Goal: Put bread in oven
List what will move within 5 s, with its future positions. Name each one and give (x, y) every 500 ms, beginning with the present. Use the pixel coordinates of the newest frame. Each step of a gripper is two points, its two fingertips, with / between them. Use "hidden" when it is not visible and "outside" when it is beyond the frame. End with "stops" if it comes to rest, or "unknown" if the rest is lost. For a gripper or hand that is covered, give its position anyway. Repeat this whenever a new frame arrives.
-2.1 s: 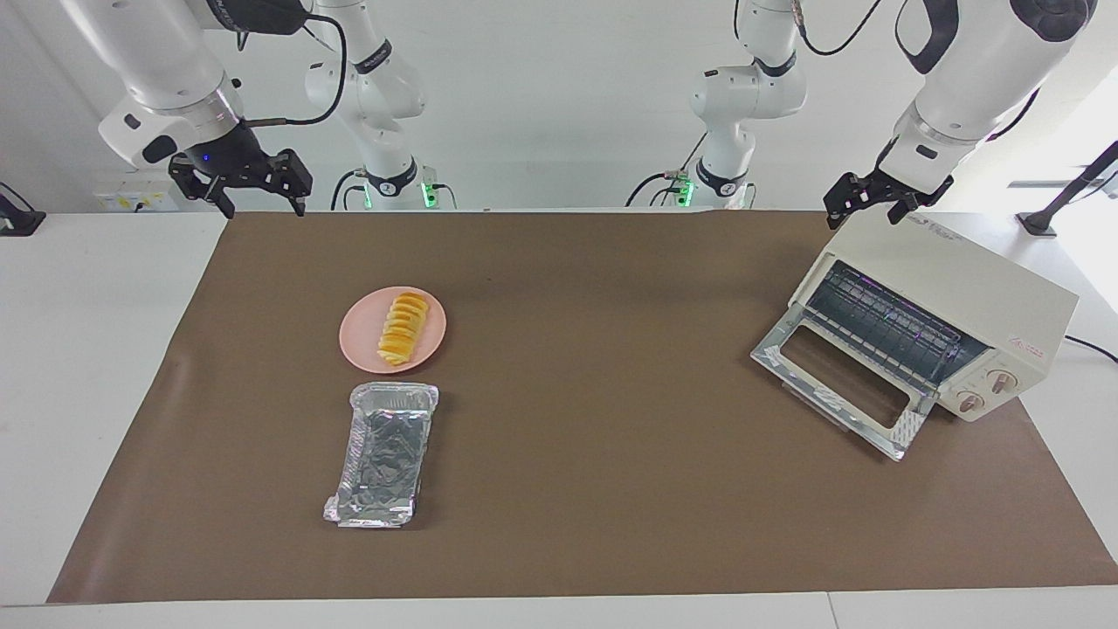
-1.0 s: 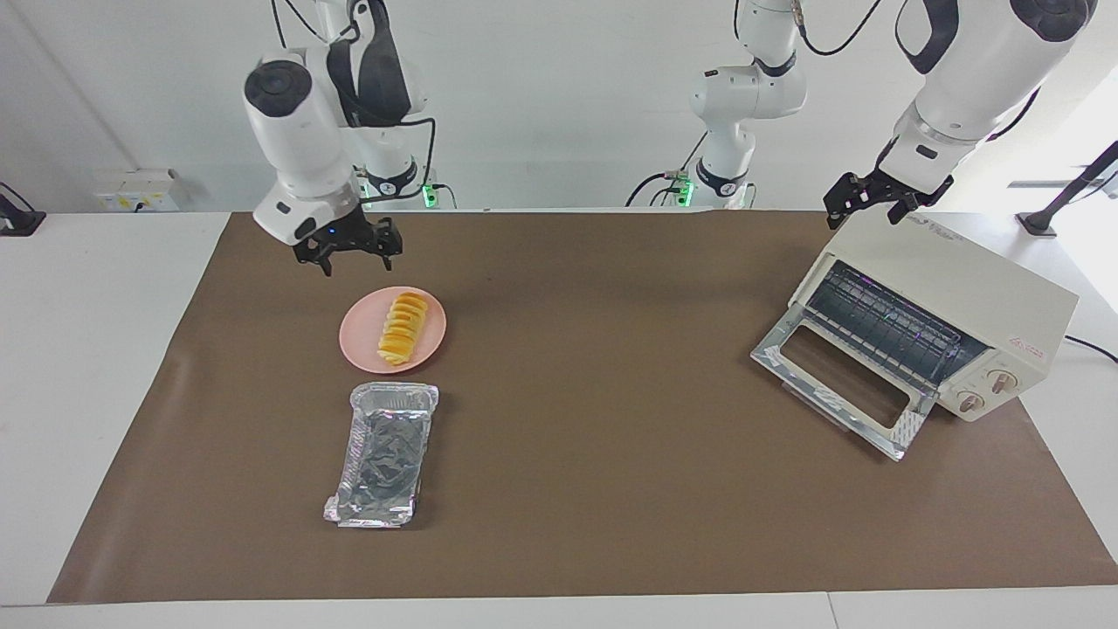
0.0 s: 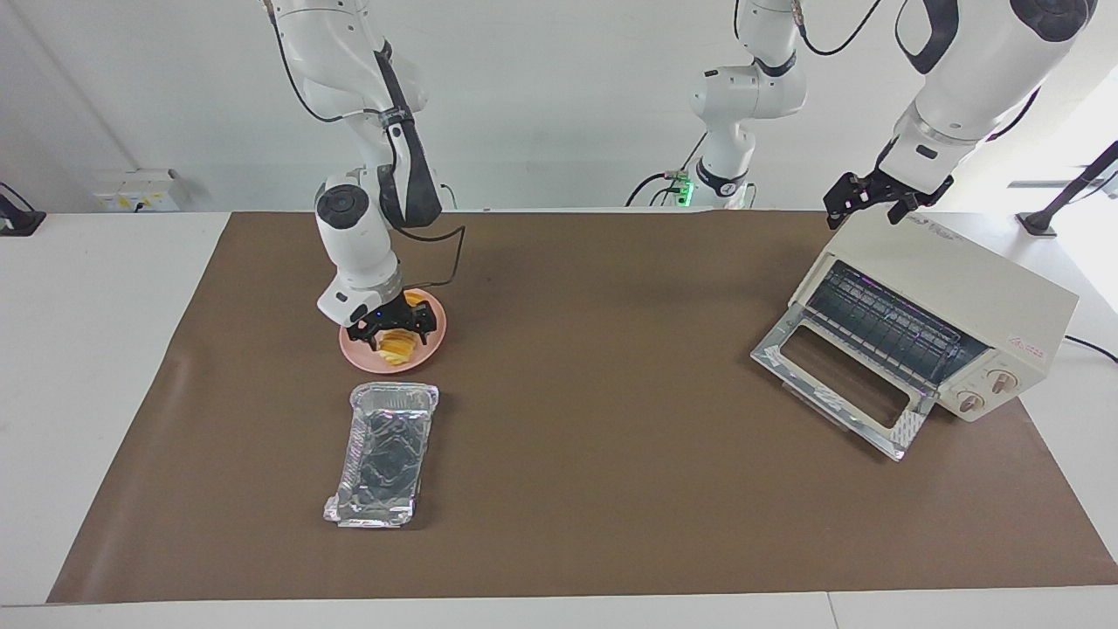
yellow ridged bread: (402, 328) (396, 325) (378, 322) (361, 365) (370, 444) (382, 459) (376, 461) (376, 461) (369, 463) (363, 460) (408, 431)
aluminium foil tray: (383, 454) (383, 454) (383, 454) (383, 454) (383, 454) (382, 454) (381, 454) (381, 454) (375, 456) (371, 453) (418, 423)
robot's right gripper: (376, 348)/(422, 343) (391, 350)/(407, 348) (360, 346)/(367, 345) (350, 427)/(357, 426) (366, 475)/(373, 474) (363, 480)/(383, 477) (319, 470)/(376, 466) (304, 467)/(360, 463) (312, 468)/(356, 463) (330, 472)/(331, 472) (353, 442)/(354, 442)

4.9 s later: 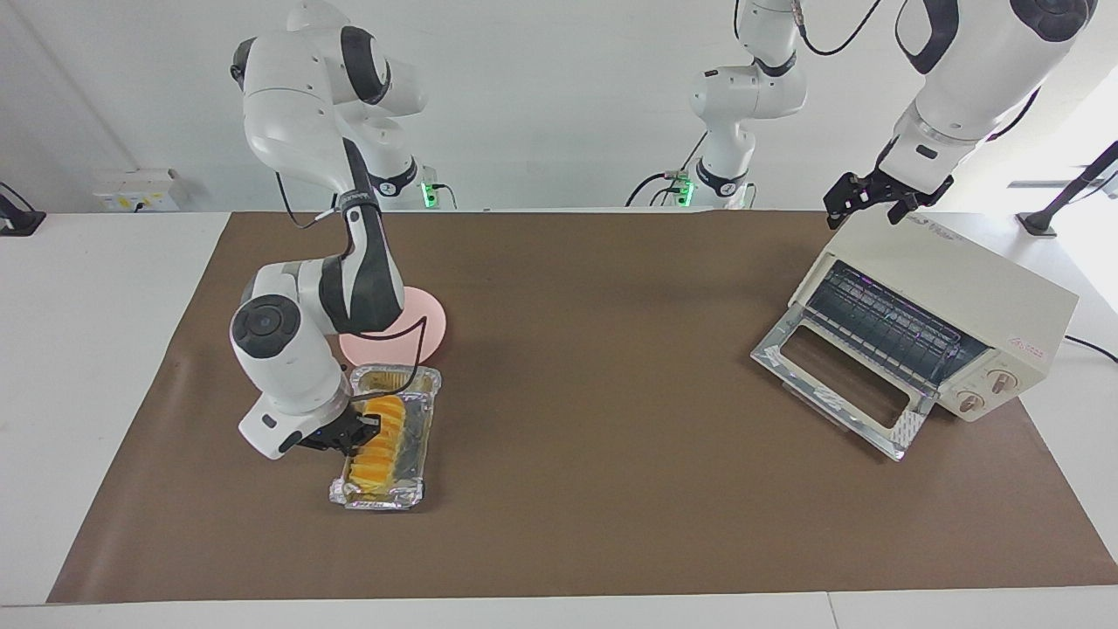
yellow ridged bread: (377, 444) (511, 388) (618, 374) (618, 375) (618, 376) (618, 376) (618, 376) (618, 376) (618, 376) (619, 378) (659, 385)
aluminium foil tray: (386, 437) (523, 378) (630, 365) (631, 367) (631, 367) (631, 367) (631, 367) (631, 367) (631, 367) (633, 367) (672, 375)
robot's left gripper: (836, 225)/(893, 219) (836, 225)/(893, 219) (836, 225)/(893, 219) (836, 225)/(893, 219) (836, 225)/(893, 219) (772, 239)/(831, 238) (591, 311)/(643, 310) (564, 340)/(608, 338) (575, 349)/(596, 347) (587, 359)/(595, 358) (613, 363)/(614, 363)
robot's right gripper: (347, 454)/(348, 454) (465, 399)/(466, 399) (594, 381)/(595, 381) (599, 383)/(601, 382) (536, 370)/(575, 368) (357, 348)/(419, 341) (236, 279)/(302, 272) (229, 205)/(293, 201) (214, 214)/(278, 212) (211, 212)/(276, 211) (204, 209)/(271, 207)

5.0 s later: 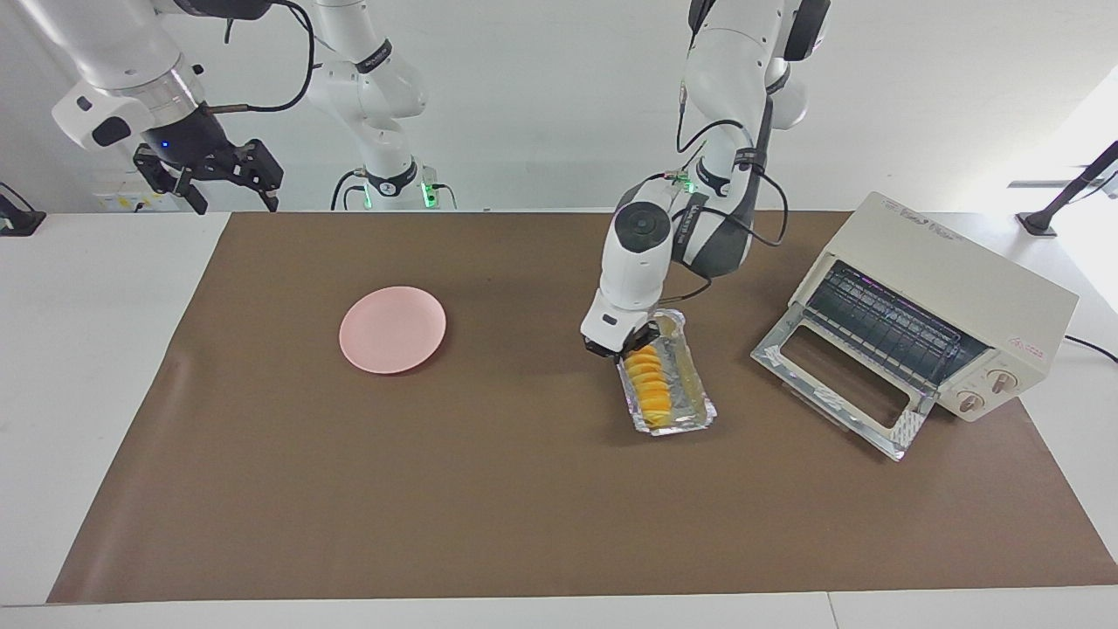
yellow ridged bread: (648, 384) (765, 392) (866, 372) (900, 356) (892, 350) (893, 346) (895, 343) (893, 341) stops
aluminium foil tray: (660, 374) (778, 381) (872, 362) (905, 348) (897, 339) (897, 336) stops
robot's left gripper: (606, 361)/(607, 361) (745, 378)/(746, 378) (848, 371)/(848, 370) (859, 349)/(859, 349) (855, 349)/(856, 348) (851, 349)/(851, 348) (863, 346)/(863, 345) (854, 342)/(855, 341) (849, 340)/(852, 336) (845, 357)/(865, 325) (865, 364)/(895, 331)

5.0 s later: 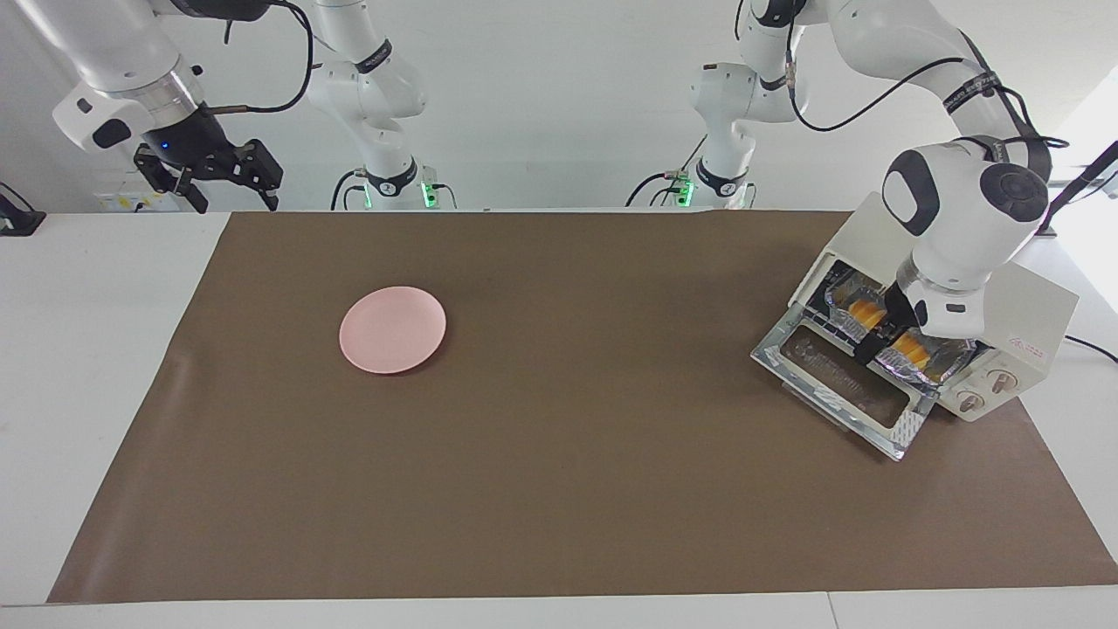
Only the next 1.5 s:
robot's left gripper: (865, 363)/(896, 331) (887, 271)/(936, 253) (862, 231)/(915, 222) (861, 229)/(914, 221)

